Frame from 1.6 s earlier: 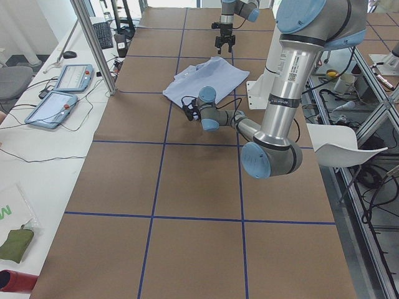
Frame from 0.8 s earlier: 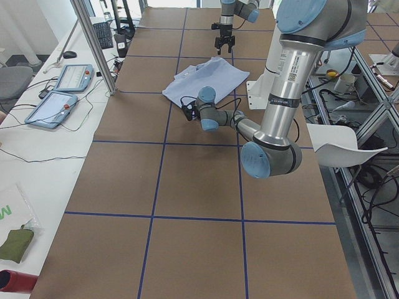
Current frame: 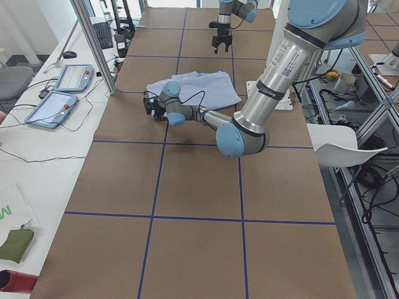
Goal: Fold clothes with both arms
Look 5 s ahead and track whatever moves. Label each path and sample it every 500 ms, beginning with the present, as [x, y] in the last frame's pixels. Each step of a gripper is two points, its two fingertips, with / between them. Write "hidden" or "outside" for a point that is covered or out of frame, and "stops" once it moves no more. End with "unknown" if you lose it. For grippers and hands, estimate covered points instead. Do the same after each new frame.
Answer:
light blue shirt: [195, 92] [191, 94] [188, 96] stops
robot's left gripper: [155, 116]/[155, 116] [141, 115]/[140, 112] [143, 117]/[142, 110] stops
robot's right gripper: [216, 54]/[226, 53] [213, 56]/[223, 55] [210, 65]/[219, 65] [216, 76]/[225, 75] [213, 79]/[222, 79] [213, 79]/[221, 79] [213, 80]/[221, 80] [213, 80]/[221, 80] [214, 80]/[221, 80] [215, 81]/[221, 81] [217, 81]/[218, 81]

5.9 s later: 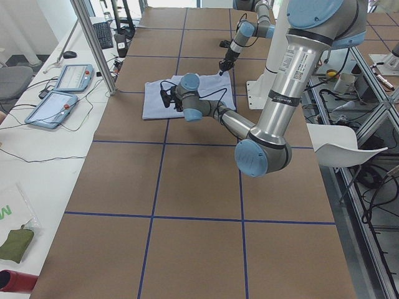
light blue shirt: [188, 96] [188, 96] [188, 96] [188, 96] [188, 96] [188, 96] [188, 96] [189, 95] [192, 94] [197, 92] [194, 92]
robot's left gripper: [175, 108]/[173, 101] [215, 110]/[211, 103] [231, 110]/[226, 104] [235, 111]/[230, 105] [235, 111]/[231, 106] [235, 111]/[232, 107] [235, 111]/[233, 108] [234, 108]/[234, 107] [238, 87]/[238, 86] [231, 73]/[231, 73] [203, 79]/[203, 79]
robot's right gripper: [220, 75]/[221, 75] [221, 75]/[221, 75] [221, 76]/[221, 75] [221, 76]/[221, 75] [221, 75]/[221, 75] [221, 75]/[221, 75] [221, 75]/[221, 75] [221, 75]/[221, 75] [225, 67]/[226, 67] [221, 55]/[222, 55] [200, 59]/[201, 59]

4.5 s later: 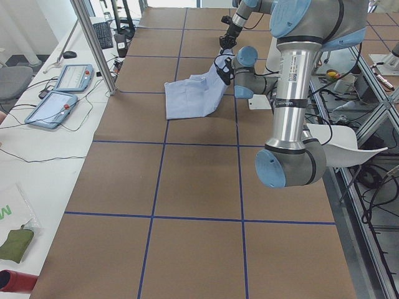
light blue shirt: [198, 92] [194, 92] [191, 92] [187, 93] [184, 94] [181, 95] stops
robot's left gripper: [230, 73]/[230, 73] [202, 80]/[202, 79] [185, 90]/[184, 90] [173, 101]/[173, 101] [165, 107]/[165, 107] [161, 113]/[160, 112] [155, 122]/[150, 111] [150, 131]/[149, 120] [144, 154]/[149, 143] [148, 173]/[159, 157] [145, 183]/[158, 168]
robot's right gripper: [221, 55]/[221, 55] [200, 59]/[200, 59] [184, 69]/[184, 69] [172, 78]/[172, 78] [166, 82]/[167, 82] [158, 82]/[163, 82] [148, 75]/[159, 72] [152, 62]/[161, 58] [162, 39]/[167, 34] [172, 21]/[173, 15] [179, 10]/[180, 5]

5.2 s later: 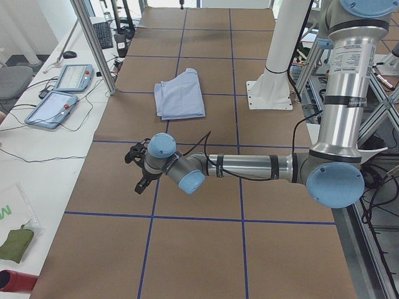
robot's left gripper: [141, 190]/[154, 174] [144, 185]/[156, 168] [149, 185]/[161, 168] [150, 178]/[162, 161] [148, 176]/[161, 159] [148, 174]/[161, 158] [148, 173]/[161, 156] [149, 179]/[161, 162] [150, 188]/[162, 170] [147, 188]/[158, 169] [145, 187]/[156, 169]

